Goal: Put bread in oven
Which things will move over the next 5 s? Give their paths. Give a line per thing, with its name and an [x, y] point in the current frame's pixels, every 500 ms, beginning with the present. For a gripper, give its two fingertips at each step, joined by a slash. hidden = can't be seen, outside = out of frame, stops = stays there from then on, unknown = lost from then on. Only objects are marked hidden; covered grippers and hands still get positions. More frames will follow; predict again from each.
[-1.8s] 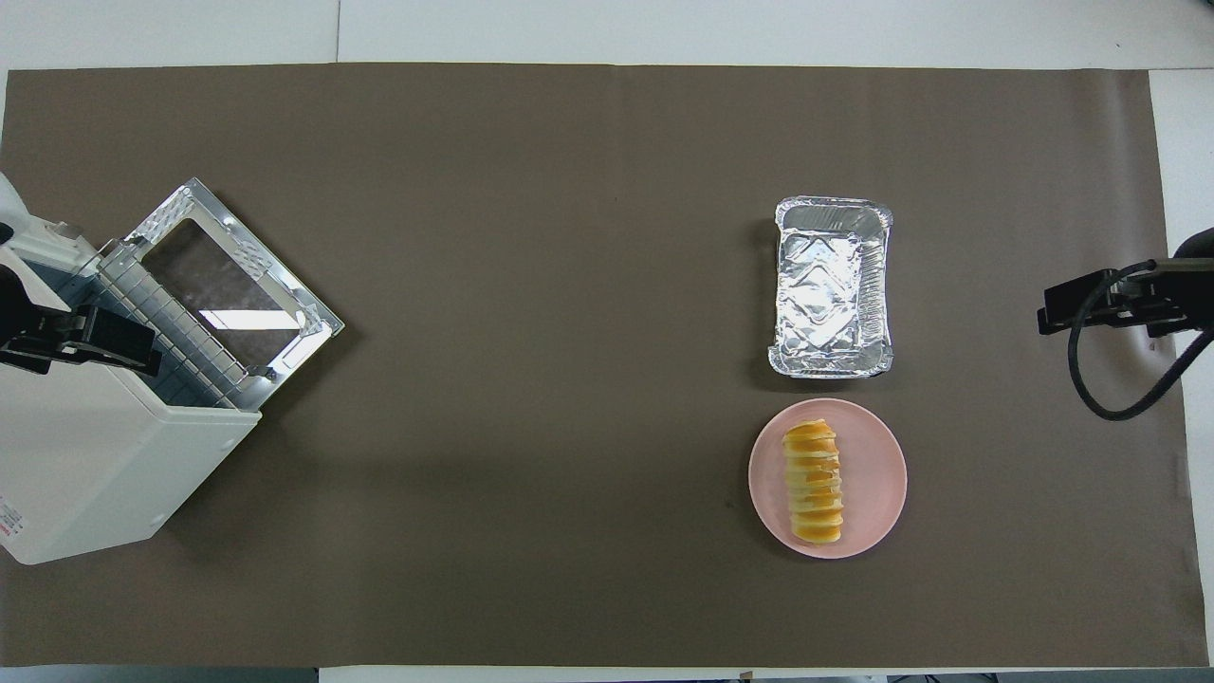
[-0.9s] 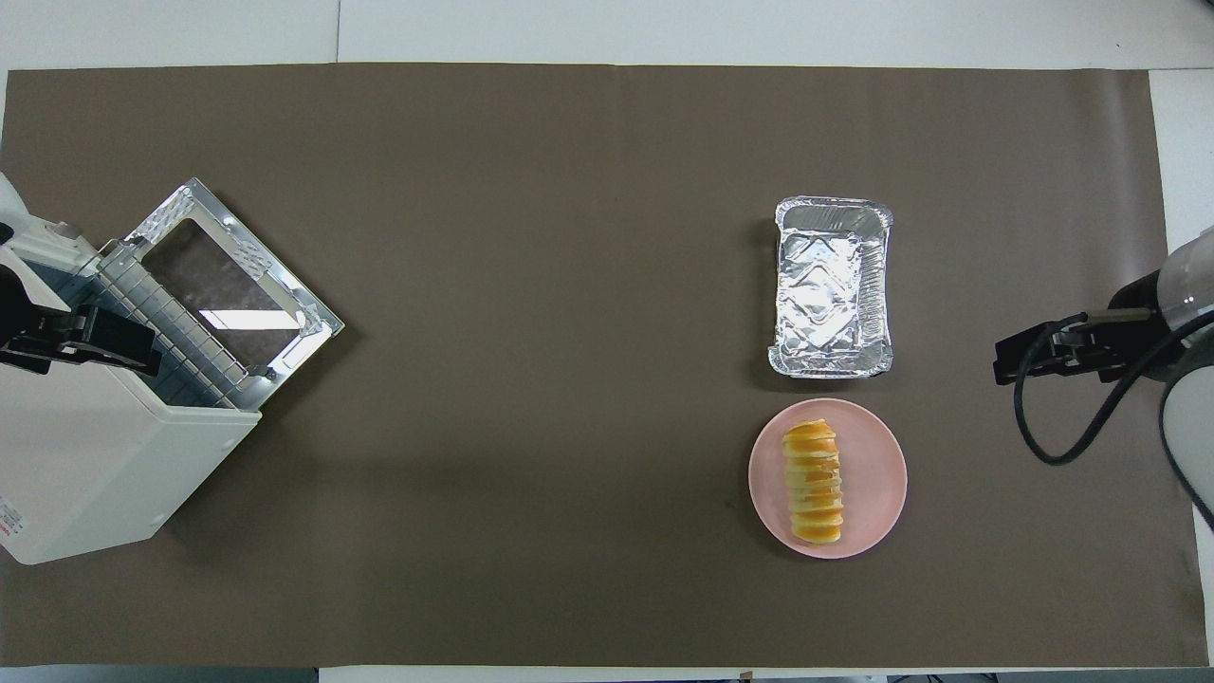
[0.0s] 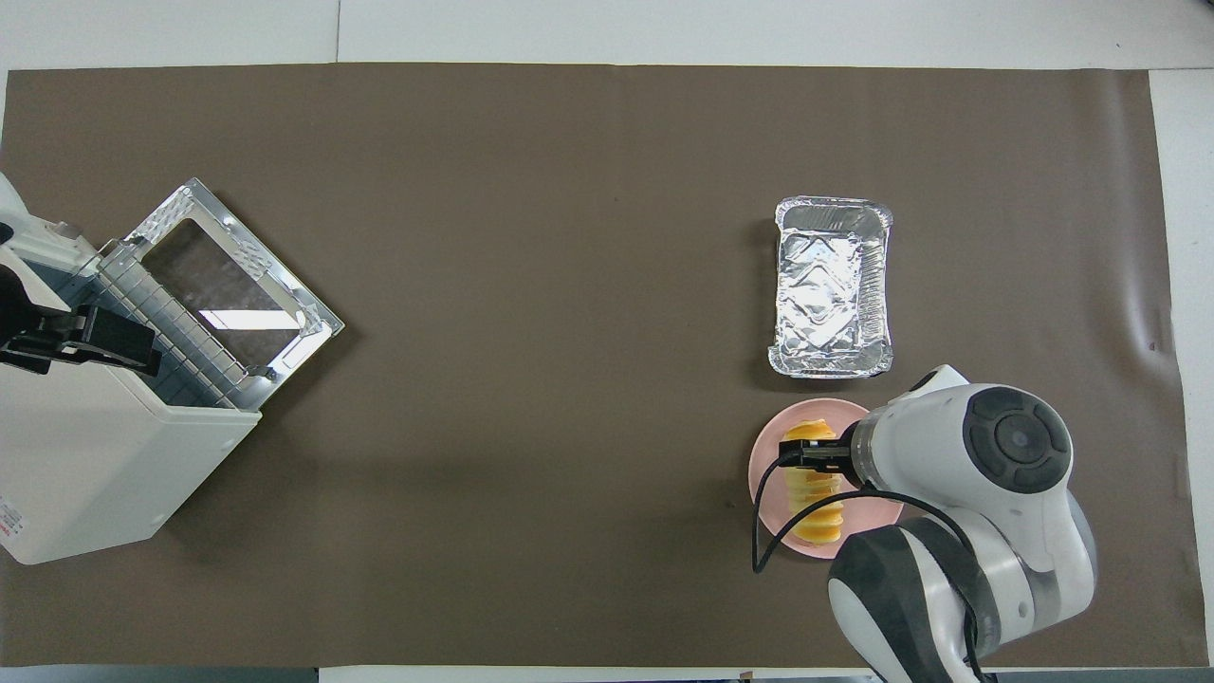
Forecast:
yellow ridged bread loaf: [814, 482] [814, 482] [814, 482] [814, 483] [815, 485] [827, 489] [860, 384] [887, 282] [829, 277] [812, 285] [806, 288]
robot's right gripper: [870, 461]/[797, 457] [865, 473]/[795, 468] [855, 476]/[788, 473] [842, 476]/[789, 474] [820, 476]/[807, 475] [851, 464]/[844, 464] [943, 340]/[935, 339] [874, 264]/[867, 264] [818, 274]/[812, 274] [828, 284]/[808, 283] [936, 276]/[865, 274]

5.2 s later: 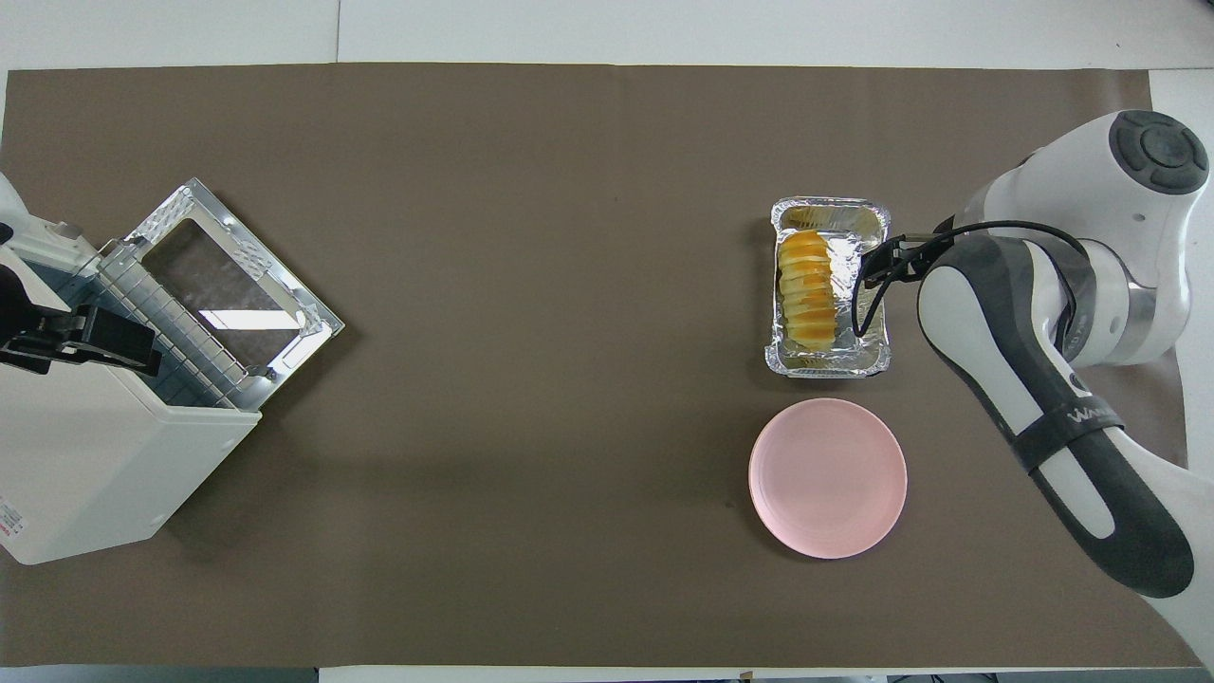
yellow ridged bread loaf: [806, 288] [807, 288] [812, 287] [753, 243] [575, 260] [544, 258] [542, 271] stops
aluminium foil tray: [829, 286] [830, 286] [835, 283] [777, 237] [588, 256] [558, 256] [552, 269] stops
robot's left gripper: [145, 362]/[41, 361] [145, 362]/[41, 361] [145, 362]/[41, 361] [145, 362]/[41, 361] [145, 362]/[41, 361] [145, 362]/[41, 361] [156, 367]/[52, 364] [250, 325]/[145, 324] [476, 281]/[390, 267] [607, 294]/[534, 288] [635, 300]/[567, 296]
robot's right gripper: [938, 289]/[869, 286] [913, 317]/[858, 314] [882, 315]/[881, 315] [822, 272]/[820, 272] [641, 298]/[639, 297] [604, 298]/[602, 298] [624, 305]/[587, 302] [785, 268]/[709, 259] [995, 290]/[905, 279] [1121, 304]/[1027, 301] [1120, 313]/[1026, 311]

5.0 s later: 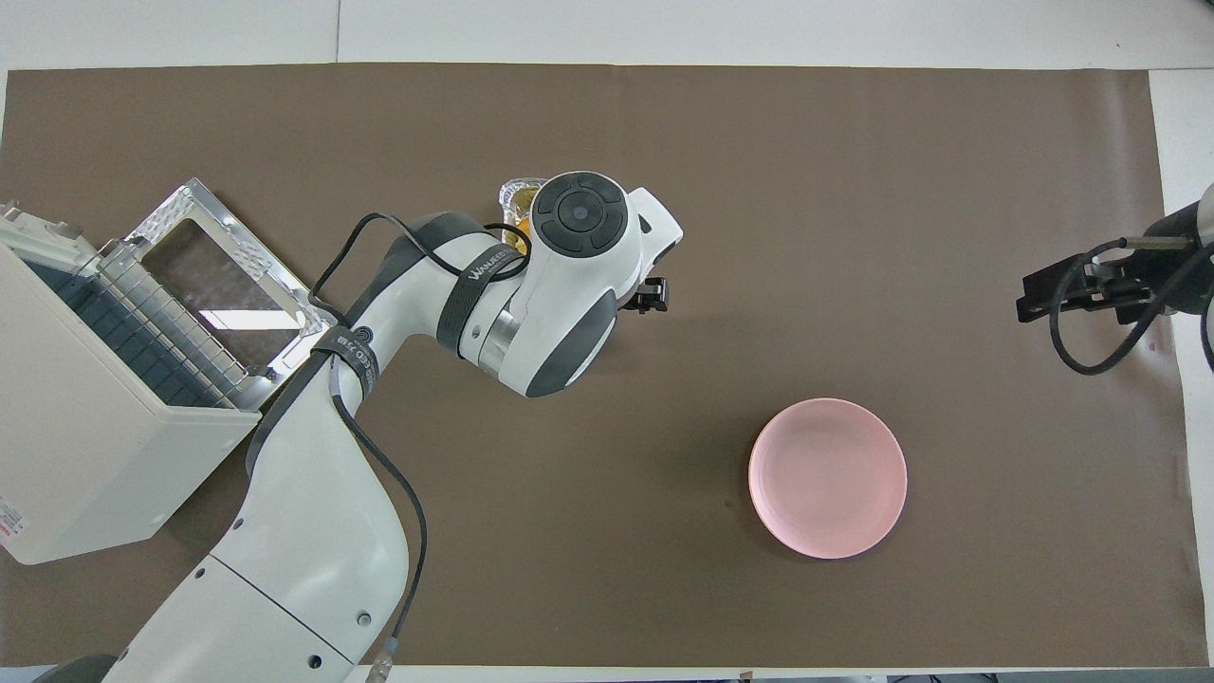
yellow ridged bread loaf: [543, 271] [543, 271] [543, 270] [494, 236] [407, 226] [253, 263] [189, 288] [163, 296] [137, 302] [127, 324] [128, 335]
aluminium foil tray: [552, 269] [552, 269] [554, 268] [502, 238] [413, 221] [256, 253] [189, 282] [163, 292] [137, 299] [127, 312] [128, 320]
robot's left gripper: [636, 301]/[567, 296] [640, 306]/[575, 301] [607, 302]/[597, 301] [556, 269]/[554, 269] [413, 212]/[411, 213] [312, 227]/[311, 228] [247, 251]/[246, 252] [227, 260]/[226, 261] [200, 265]/[199, 267] [186, 292]/[185, 293] [186, 310]/[185, 311]

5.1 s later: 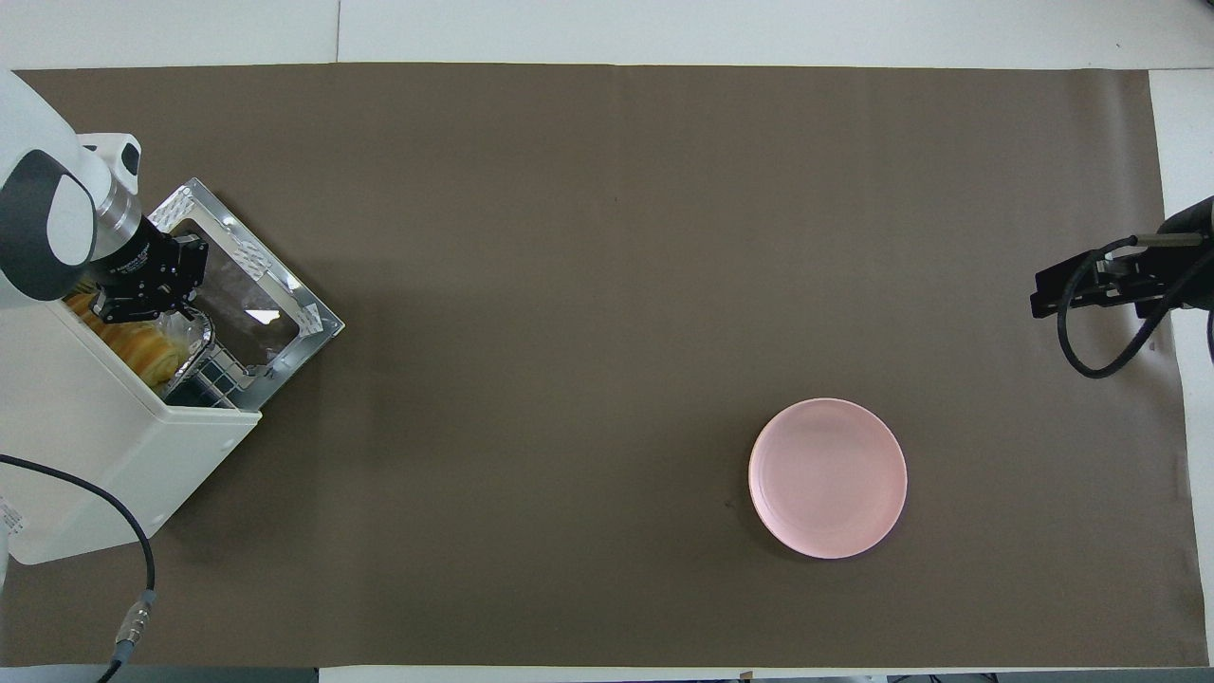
robot's left gripper: [186, 313]/[185, 314] [190, 324]/[187, 326] [207, 298]/[149, 333] [202, 236]/[120, 269] [164, 253]/[66, 264] [169, 296]/[69, 296] [155, 346]/[56, 336] [175, 346]/[77, 331] stops

